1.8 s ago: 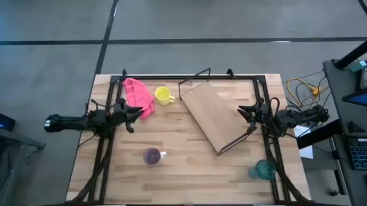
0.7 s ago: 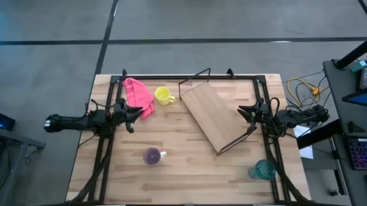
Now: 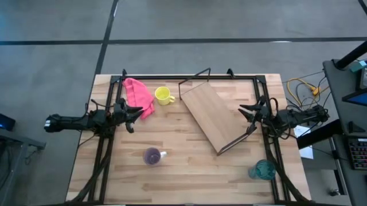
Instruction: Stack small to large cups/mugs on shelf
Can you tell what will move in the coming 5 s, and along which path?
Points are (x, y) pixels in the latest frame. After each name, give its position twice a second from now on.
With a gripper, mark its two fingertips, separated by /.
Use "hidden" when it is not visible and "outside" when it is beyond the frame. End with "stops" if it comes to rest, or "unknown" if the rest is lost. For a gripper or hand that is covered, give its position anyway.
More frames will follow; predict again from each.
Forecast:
robot's left gripper: (143, 109)/(144, 111) (143, 109)/(144, 111) (143, 108)/(143, 110) (138, 100)/(139, 103) (127, 79)/(128, 82) (121, 75)/(122, 78) (124, 76)/(124, 79) (114, 73)/(115, 76) (105, 71)/(105, 74) (93, 68)/(94, 72) (78, 66)/(78, 69)
robot's right gripper: (238, 109)/(239, 106) (238, 109)/(238, 107) (245, 102)/(244, 100) (233, 103)/(233, 100) (231, 93)/(231, 91) (226, 99)/(227, 97) (225, 112)/(227, 109) (222, 111)/(224, 109) (219, 112)/(220, 110) (218, 112)/(220, 109) (214, 115)/(219, 109)

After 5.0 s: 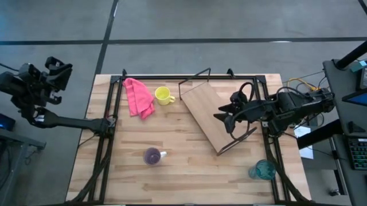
teal plastic tumbler: (262, 170) (262, 170) (262, 170) (262, 170) (262, 170) (262, 170) (261, 170) (260, 169) (259, 167) (244, 162) (229, 149)
robot's left gripper: (78, 66)/(78, 69) (61, 64)/(60, 67) (79, 67)/(79, 70) (95, 62)/(95, 66) (95, 61)/(96, 65) (100, 63)/(100, 66) (103, 63)/(104, 66) stops
robot's right gripper: (214, 115)/(219, 109) (210, 115)/(215, 108) (207, 125)/(211, 119) (245, 150)/(251, 145) (262, 164)/(268, 158) (263, 169)/(270, 163) (261, 166)/(268, 161) (262, 165)/(267, 161) (265, 163)/(265, 162) (260, 166)/(260, 166) (239, 145)/(239, 145)

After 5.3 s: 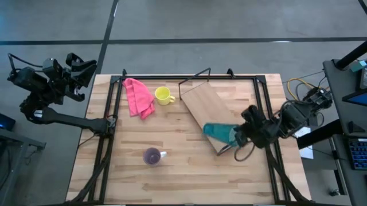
teal plastic tumbler: (222, 134) (231, 125) (234, 124) (236, 124) (237, 127) (236, 128) (233, 130) (231, 130) stops
robot's left gripper: (106, 63)/(106, 66) (106, 63)/(106, 66) (106, 63)/(106, 66) (106, 63)/(106, 66) (106, 64)/(106, 67) (106, 64)/(106, 67) (106, 64)/(106, 67) (106, 64)/(106, 67) (106, 64)/(106, 67) (106, 64)/(106, 67) (123, 73)/(124, 76)
robot's right gripper: (234, 129)/(234, 129) (242, 123)/(242, 123) (243, 123)/(243, 123) (244, 122)/(244, 122) (245, 126)/(245, 126) (243, 126)/(243, 126) (240, 127)/(240, 127) (236, 126)/(237, 126) (233, 125)/(236, 124) (231, 118)/(233, 117) (229, 114)/(230, 113)

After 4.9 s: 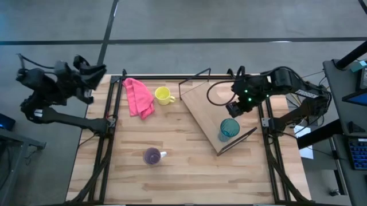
purple mug: (153, 156) (153, 156) (153, 156) (153, 156) (153, 156) (153, 156) (153, 156) (156, 155) (162, 152) (173, 137) (187, 120)
robot's left gripper: (115, 68)/(116, 71) (135, 81)/(136, 83) (141, 116)/(142, 118) (150, 133)/(150, 136) (152, 144)/(152, 147) (155, 147)/(154, 149) (158, 148)/(158, 151) (159, 149)/(159, 150) (162, 148)/(162, 148) (175, 130)/(175, 130) (186, 109)/(186, 109)

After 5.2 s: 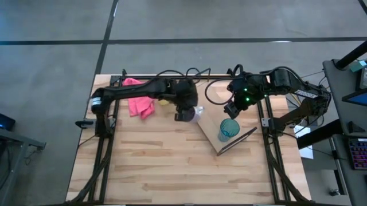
purple mug: (193, 114) (204, 114) (206, 116) (207, 117) (207, 117) (208, 117) (209, 116) (211, 115) (211, 114) (210, 113) (209, 112)
robot's left gripper: (193, 105)/(193, 105) (206, 103)/(206, 104) (208, 106)/(208, 106) (208, 108)/(208, 108) (209, 107)/(209, 107) (209, 107)/(209, 107) (209, 107)/(209, 107) (211, 106)/(211, 106) stops
robot's right gripper: (225, 111)/(226, 110) (225, 110)/(227, 108) (225, 109)/(227, 108) (227, 110)/(229, 108) (227, 105)/(228, 103) (223, 104)/(224, 102) (225, 110)/(225, 108) (225, 109)/(225, 108) (224, 110)/(224, 108) (220, 109)/(220, 107) (220, 106)/(220, 104)

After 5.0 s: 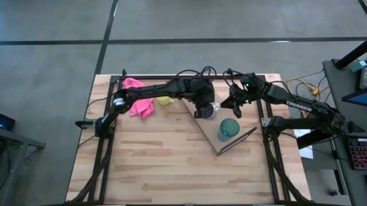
robot's right gripper: (220, 106)/(220, 104) (221, 107)/(221, 105) (219, 108)/(220, 107) (219, 109)/(219, 108) (219, 110)/(219, 109) (219, 112)/(219, 110) (220, 113)/(220, 112) (220, 113)/(220, 112) (221, 114)/(221, 112) (221, 111)/(222, 108) (221, 109)/(221, 106)

